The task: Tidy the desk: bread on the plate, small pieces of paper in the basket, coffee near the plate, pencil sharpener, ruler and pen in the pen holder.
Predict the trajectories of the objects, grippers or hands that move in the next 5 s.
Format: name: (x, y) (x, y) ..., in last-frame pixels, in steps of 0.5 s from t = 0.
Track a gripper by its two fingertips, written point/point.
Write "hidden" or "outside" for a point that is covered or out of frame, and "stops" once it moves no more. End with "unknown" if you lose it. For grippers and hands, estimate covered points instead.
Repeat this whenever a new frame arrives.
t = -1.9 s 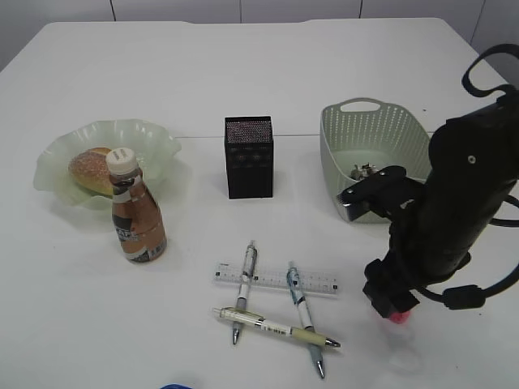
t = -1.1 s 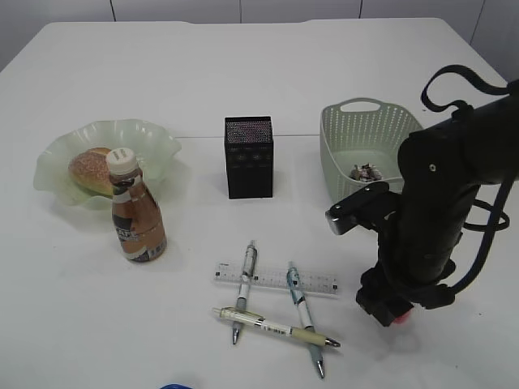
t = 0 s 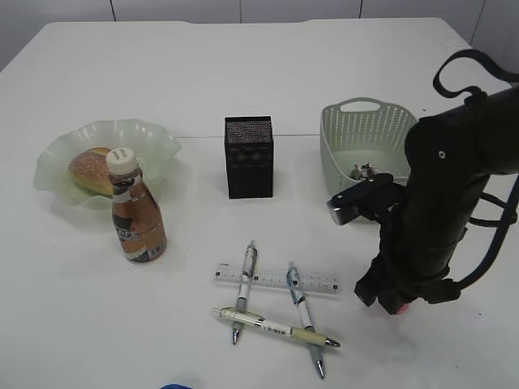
pink pencil sharpener: (396, 303) (316, 179) (281, 95) (262, 105) (257, 117) hidden hidden hidden hidden hidden hidden
robot's right gripper: (389, 309)/(400, 300) (309, 186)/(321, 182) (273, 101)/(285, 102) (253, 109)/(263, 111) (246, 123)/(257, 125) (236, 125)/(257, 131) (270, 107)/(294, 110) (300, 139)/(330, 136) (238, 272)/(272, 251) (187, 381)/(208, 339) outside/(187, 367)

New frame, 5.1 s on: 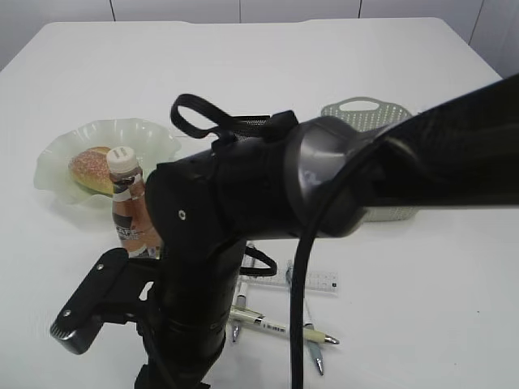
blue pencil sharpener: hidden hidden hidden hidden hidden hidden (187, 328) (215, 215) (236, 112) (240, 94) (245, 112)
robot's right gripper: outside/(184, 372) outside/(185, 386) outside/(175, 381) outside/(175, 380) outside/(182, 386) outside (156, 356)/(176, 329) (200, 202)/(219, 196) (236, 74)/(253, 78) (226, 83)/(241, 86) (235, 111)/(249, 112)

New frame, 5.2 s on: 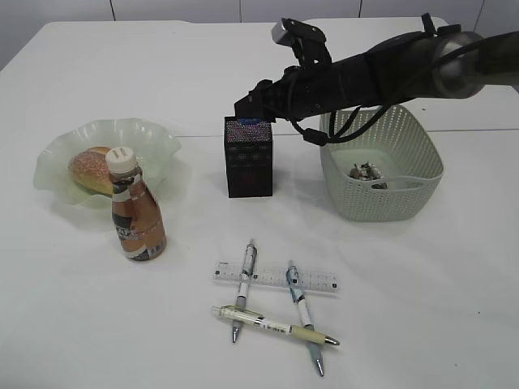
robot's right gripper: (238, 112)/(253, 112) (236, 114)/(255, 114) (253, 118)/(274, 115) (299, 161)/(315, 147) (270, 199)/(282, 174) (265, 231)/(274, 205) (263, 272)/(269, 245) (270, 283)/(275, 256) (273, 294)/(278, 265) (265, 286)/(270, 255) (264, 282)/(270, 251)

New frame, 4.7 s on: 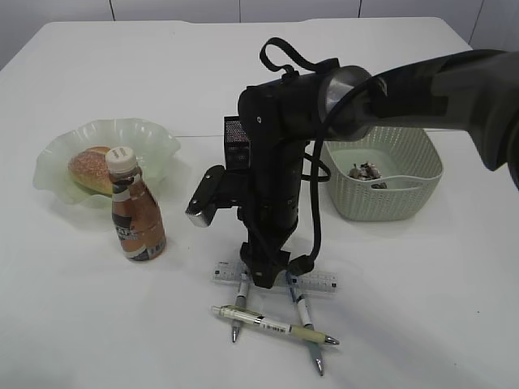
clear plastic ruler: (276, 278) (276, 278) (276, 278) (277, 276) (277, 239) (271, 157) (265, 85) (258, 65) (251, 87) (244, 123) (240, 137)
robot's right gripper: (264, 282)/(269, 251) (264, 288)/(270, 257) (265, 287)/(271, 256) (266, 289)/(271, 259) (265, 282)/(268, 265) (266, 181)/(272, 169) (250, 77)/(259, 70) (246, 44)/(257, 37) (240, 70)/(250, 63) (234, 92)/(244, 86) (232, 93)/(247, 85)

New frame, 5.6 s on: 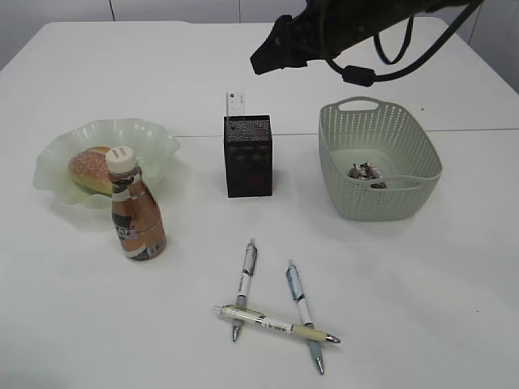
beige pen: (278, 325) (278, 325) (278, 325) (278, 325) (278, 325) (278, 325) (278, 325) (278, 325) (277, 313) (274, 241) (279, 145)
robot's right gripper: (258, 69)/(278, 64) (281, 127)/(303, 118) (291, 290)/(305, 261) (263, 336)/(271, 303) (256, 338)/(267, 307) (258, 336)/(269, 306) (262, 337)/(270, 313) (264, 329)/(267, 320) (266, 328)/(268, 321) (242, 279)/(245, 272) (271, 131)/(275, 130)

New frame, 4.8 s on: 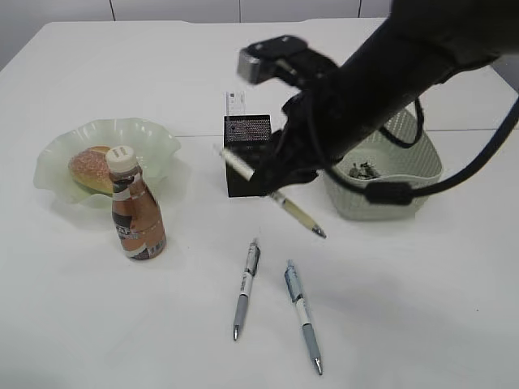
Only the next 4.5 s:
beige pen: (271, 191) (297, 47) (264, 57) (258, 76) (252, 104) (246, 134) (244, 144) stops
robot's right gripper: (258, 185)/(263, 181) (291, 27)/(295, 28) (260, 52)/(263, 52) (253, 69)/(256, 68) (250, 87)/(253, 86) (246, 89)/(254, 86) (259, 92)/(270, 96) (313, 64)/(330, 69) (354, 100)/(375, 99) (316, 256)/(340, 251)

